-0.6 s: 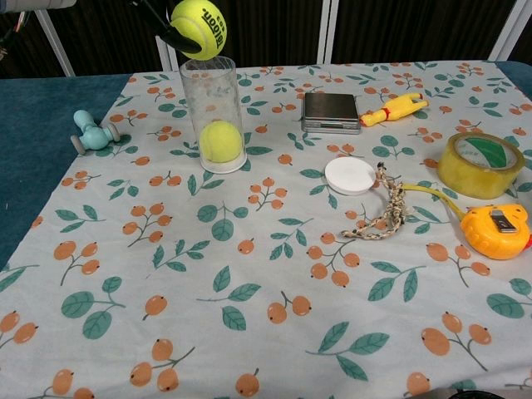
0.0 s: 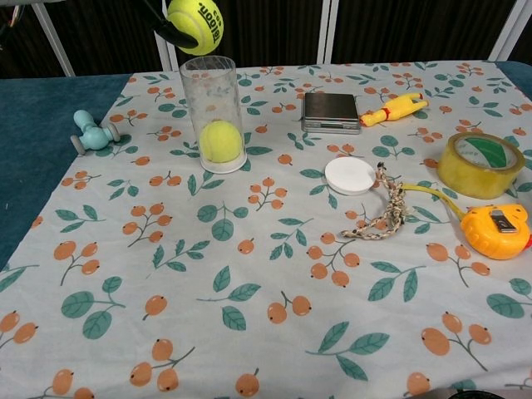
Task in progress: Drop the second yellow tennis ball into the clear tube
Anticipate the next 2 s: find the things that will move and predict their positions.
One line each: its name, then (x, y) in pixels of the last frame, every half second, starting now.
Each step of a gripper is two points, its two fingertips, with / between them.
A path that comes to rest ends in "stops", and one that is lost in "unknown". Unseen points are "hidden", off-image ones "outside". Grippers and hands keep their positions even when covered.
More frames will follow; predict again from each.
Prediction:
yellow tennis ball: (195, 26) (196, 26) (203, 42) (218, 107) (212, 105)
black robot gripper: (197, 44)/(194, 12) (198, 43)/(195, 12) (200, 46)/(198, 10) (196, 57)/(198, 2) outside

